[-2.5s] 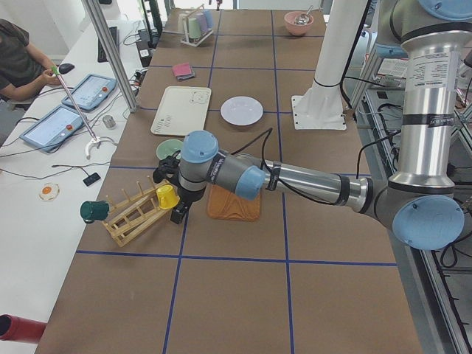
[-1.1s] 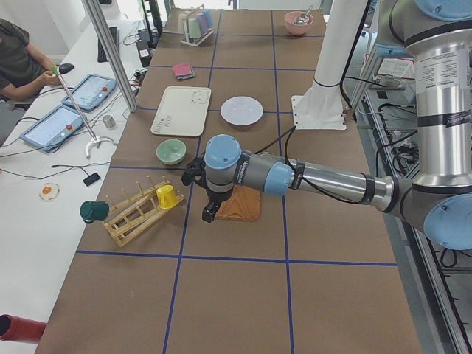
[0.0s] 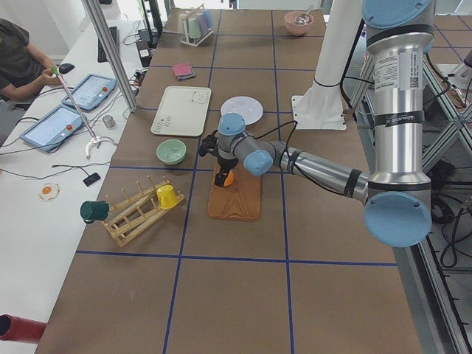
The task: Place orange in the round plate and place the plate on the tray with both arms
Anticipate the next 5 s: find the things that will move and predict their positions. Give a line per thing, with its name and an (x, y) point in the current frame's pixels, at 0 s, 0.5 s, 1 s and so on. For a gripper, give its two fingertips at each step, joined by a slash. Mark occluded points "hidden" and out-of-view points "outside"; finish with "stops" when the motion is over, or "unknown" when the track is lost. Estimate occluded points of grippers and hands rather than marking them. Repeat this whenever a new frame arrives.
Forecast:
orange: (226, 178) (226, 178) (226, 178) (227, 173) (230, 154) (234, 133) (240, 111) (242, 107) (241, 111) stops
robot's left gripper: (222, 182)/(231, 166) (225, 181)/(234, 167) (223, 184)/(231, 169) (222, 185)/(231, 171) (226, 175)/(233, 163) (237, 134)/(240, 123) (242, 111)/(244, 102) (241, 114)/(244, 105) (240, 116)/(244, 105) (235, 112)/(240, 100) (220, 118)/(226, 104)
robot's right gripper: (231, 9)/(223, 4) (231, 10)/(224, 5) (232, 11)/(224, 7) (232, 12)/(224, 8) (232, 12)/(225, 8) (232, 12)/(224, 8) (232, 13)/(224, 9) (233, 14)/(225, 10) (234, 16)/(226, 13) (235, 32)/(229, 28) (239, 60)/(236, 57)

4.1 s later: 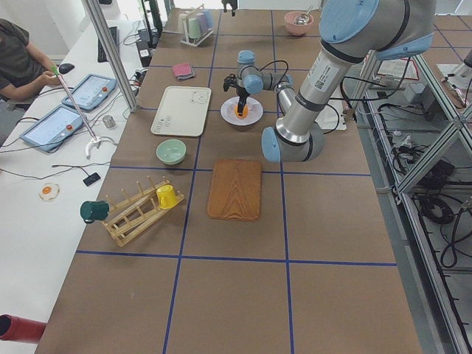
round white plate: (242, 111) (242, 111) (242, 111) (242, 111) (242, 111) (242, 111) (242, 111) (240, 111) (238, 112) (236, 114) (230, 111)
robot's left gripper: (240, 115)/(244, 104) (234, 114)/(238, 101) (217, 118)/(223, 104) (208, 128)/(215, 113) (201, 143)/(211, 129) stops
robot's right gripper: (234, 18)/(227, 15) (236, 36)/(230, 33) (240, 64)/(238, 61) (244, 76)/(246, 77) (250, 78)/(254, 85) (246, 85)/(251, 93) (239, 90)/(245, 98) (239, 92)/(244, 99) (242, 97)/(244, 100) (243, 97)/(244, 97) (235, 88)/(235, 88)

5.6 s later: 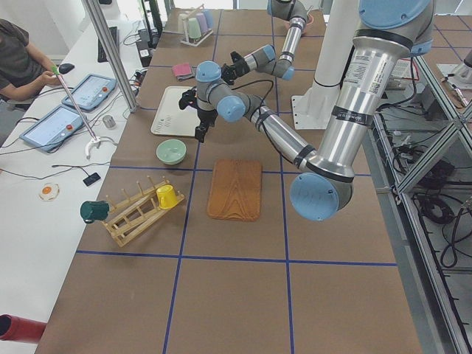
robot's left gripper: (202, 141)/(211, 127) (202, 141)/(211, 127) (202, 140)/(212, 126) (202, 140)/(212, 126) (202, 140)/(212, 126) (202, 141)/(212, 127) (201, 145)/(212, 131) (197, 157)/(211, 143) (195, 188)/(212, 174) (193, 219)/(208, 199) (193, 224)/(208, 202)
robot's right gripper: (209, 84)/(209, 85) (195, 87)/(195, 87) (196, 93)/(196, 93) (196, 88)/(201, 94) (209, 75)/(217, 85) (220, 71)/(225, 76) (217, 65)/(220, 63) (224, 35)/(221, 31) (237, 19)/(230, 13) (240, 14)/(233, 9) (240, 11)/(234, 7)

